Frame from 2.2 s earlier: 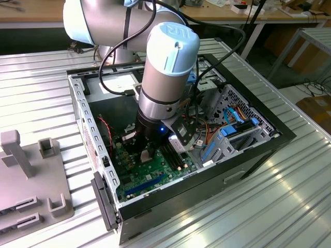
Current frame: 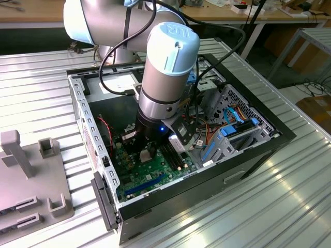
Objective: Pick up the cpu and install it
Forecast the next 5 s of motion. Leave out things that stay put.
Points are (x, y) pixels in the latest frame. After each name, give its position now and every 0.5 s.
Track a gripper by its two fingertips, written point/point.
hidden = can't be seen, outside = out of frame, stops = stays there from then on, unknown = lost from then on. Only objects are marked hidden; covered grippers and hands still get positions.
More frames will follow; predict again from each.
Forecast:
gripper: (151, 154)/(138, 158) (152, 154)/(137, 158) (152, 153)/(137, 157) (152, 152)/(137, 156) (149, 152)/(141, 155) (145, 153)/(144, 153) stops

